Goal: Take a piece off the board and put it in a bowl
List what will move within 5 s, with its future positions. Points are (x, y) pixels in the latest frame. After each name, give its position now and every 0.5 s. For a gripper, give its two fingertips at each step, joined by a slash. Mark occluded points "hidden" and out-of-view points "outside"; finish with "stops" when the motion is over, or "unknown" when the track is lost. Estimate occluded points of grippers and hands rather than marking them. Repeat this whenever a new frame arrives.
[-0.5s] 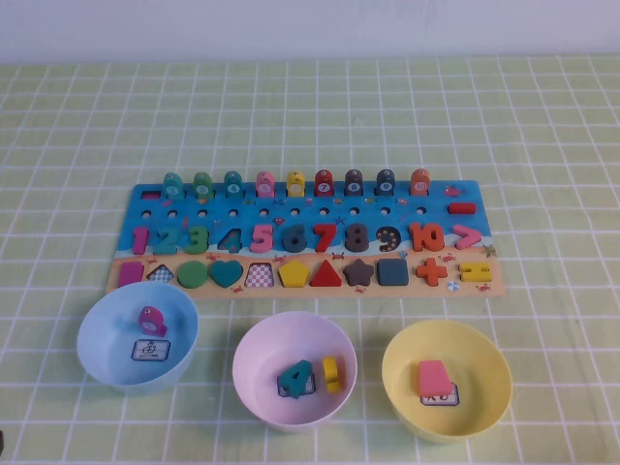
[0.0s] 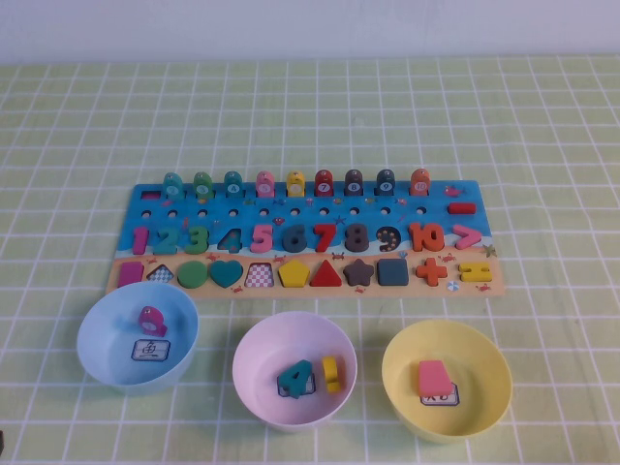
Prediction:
robot's right gripper: outside outside outside outside outside (565, 246)/(565, 246) (462, 188)/(462, 188) (388, 252)/(395, 221) (370, 288)/(373, 251) (360, 282)/(364, 245) (356, 294)/(360, 258)

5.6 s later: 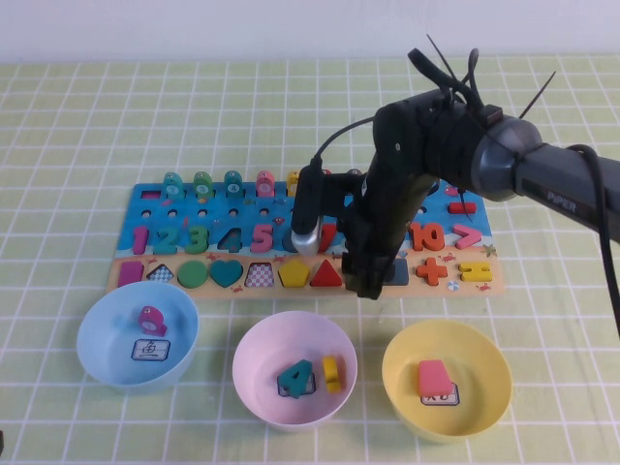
brown star piece: (358, 274) (364, 261) (370, 248) (425, 340) (438, 398) (424, 401) (420, 406) stops
robot's right gripper: (353, 287)/(357, 258) (352, 284)/(355, 261) (365, 258)/(367, 235) (413, 346)/(415, 317) (423, 385)/(430, 353) (433, 375)/(440, 347) (485, 356)/(485, 356) (574, 384)/(574, 384) outside outside outside

